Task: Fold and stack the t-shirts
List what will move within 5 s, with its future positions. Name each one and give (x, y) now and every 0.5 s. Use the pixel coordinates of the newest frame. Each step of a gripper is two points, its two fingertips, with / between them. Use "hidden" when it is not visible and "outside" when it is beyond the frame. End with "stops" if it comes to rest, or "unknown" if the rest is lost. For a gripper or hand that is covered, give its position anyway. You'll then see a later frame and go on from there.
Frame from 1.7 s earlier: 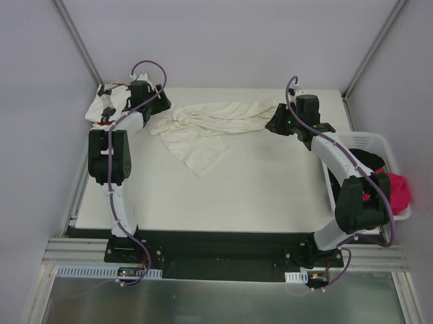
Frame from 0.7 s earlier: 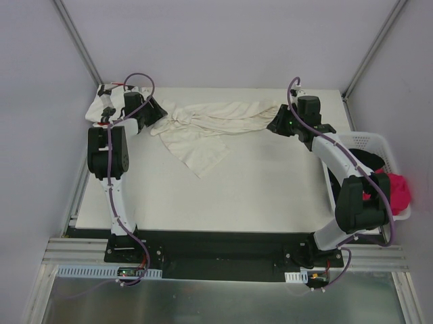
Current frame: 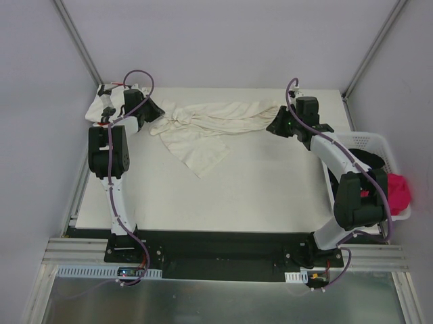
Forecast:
cream t-shirt: (210, 128) (210, 128) (210, 128) (210, 128) (210, 129) (210, 129) (210, 128) (212, 115) (206, 113) (202, 127) (204, 134)
robot's left gripper: (163, 112)/(165, 111) (164, 111)/(164, 110) (164, 111)/(165, 110) (163, 109)/(164, 109) (160, 101)/(160, 100) (159, 101)/(160, 101) (159, 101)/(160, 101) (155, 77)/(155, 77) (139, 40)/(139, 40) (142, 71)/(143, 71) (143, 80)/(144, 79)
robot's right gripper: (267, 129)/(268, 129) (268, 129)/(268, 129) (272, 108)/(278, 110) (273, 105)/(279, 107) (265, 105)/(270, 108) (263, 101)/(269, 104) (270, 100)/(270, 100) (284, 81)/(284, 81) (299, 64)/(299, 64) (274, 119)/(274, 119) (255, 138)/(257, 138)

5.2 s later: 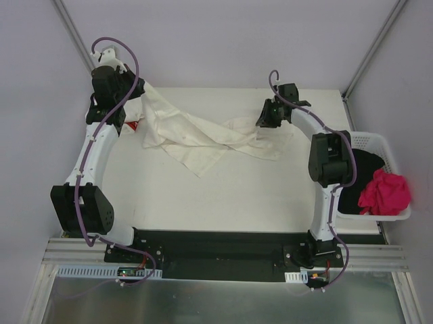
robot's right gripper: (258, 125)/(261, 126) (268, 130)/(272, 132) (267, 136)/(272, 137) (260, 150)/(264, 151) (259, 151)/(263, 153) (254, 149)/(261, 152) (252, 157)/(257, 160) (257, 166)/(262, 168) (257, 164)/(262, 166) (256, 160)/(260, 162) (256, 167)/(260, 169)

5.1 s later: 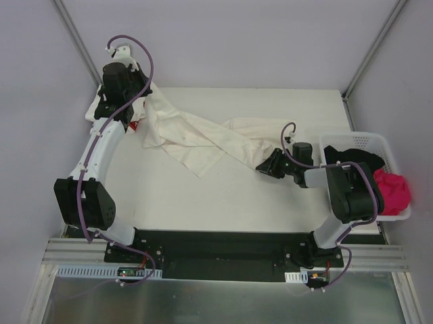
robot's left gripper: (149, 79)/(150, 79) (149, 79)/(150, 79) (149, 79)/(150, 79) (151, 80)/(152, 80) (154, 80)/(154, 80) (167, 84)/(168, 84) (153, 56)/(154, 56) (150, 65)/(151, 65) (160, 76)/(161, 76) stops
robot's right gripper: (256, 168)/(260, 170) (256, 167)/(259, 169) (256, 167)/(257, 168) (257, 168)/(257, 168) (264, 163)/(264, 163) (277, 112)/(277, 112) (306, 70)/(306, 70) (298, 102)/(298, 102) (263, 131)/(263, 131) (257, 142)/(265, 143) (264, 156)/(273, 158)

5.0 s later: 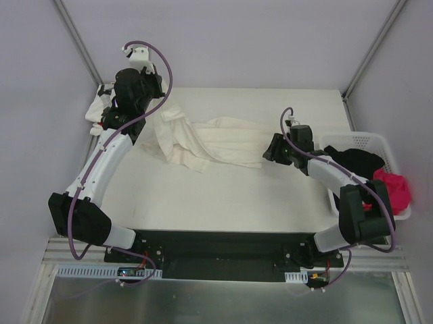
cream t-shirt: (204, 136) (204, 136) (204, 136) (204, 136) (208, 132) (226, 116) (229, 132) (211, 133) (227, 90) (227, 85) (216, 128)
robot's left gripper: (160, 76)/(161, 76) (160, 76)/(160, 77) (159, 77)/(160, 77) (159, 77)/(159, 77) (160, 73)/(160, 73) (149, 53)/(150, 53) (104, 42)/(106, 42) (133, 29)/(134, 29) outside outside outside
robot's right gripper: (264, 156)/(272, 158) (260, 157)/(268, 159) (259, 158)/(266, 160) (261, 159)/(261, 159) (268, 134)/(268, 134) (326, 59)/(326, 59) (331, 63)/(331, 63) (318, 50)/(318, 50) outside outside outside

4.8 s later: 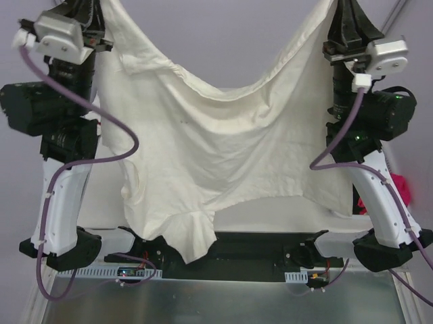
cream t-shirt: (213, 135) (221, 112) (229, 90) (229, 90) (227, 99) (235, 66) (235, 72) (237, 103) (232, 104) (226, 115) (222, 130)
robot's left gripper: outside outside outside outside outside outside outside outside outside outside (82, 53)/(121, 60)
robot's right gripper: outside outside outside (390, 8)/(390, 8) (371, 2)/(371, 2) outside (385, 13)/(385, 13) (408, 19)/(408, 19) (355, 11)/(355, 11) (348, 17)/(348, 17) (361, 71)/(388, 73)

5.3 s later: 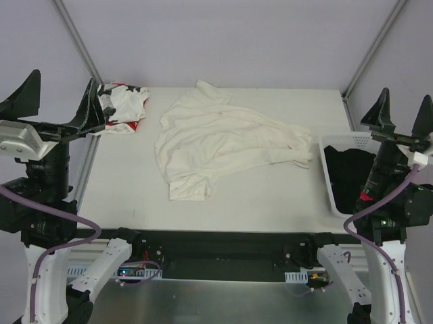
cream t-shirt: (219, 140) (219, 140) (219, 140) (219, 140) (219, 140) (219, 140) (219, 143) (221, 148) stops
robot's left gripper: (41, 66)/(95, 75) (115, 78)/(149, 82) (168, 148)/(189, 147) (180, 123)/(201, 120) (182, 119)/(203, 115) (173, 102)/(196, 99) (165, 92)/(189, 90) (162, 90)/(187, 89) (167, 91)/(191, 90) (173, 107)/(195, 106) (170, 105)/(193, 104)
robot's right gripper: (386, 86)/(423, 93) (350, 93)/(376, 98) (292, 141)/(301, 143) (279, 137)/(282, 138) (269, 140)/(274, 142) (264, 143)/(268, 145) (260, 152)/(263, 154) (260, 181)/(263, 183) (270, 155)/(275, 157) (270, 134)/(274, 137) (274, 132)/(277, 134)

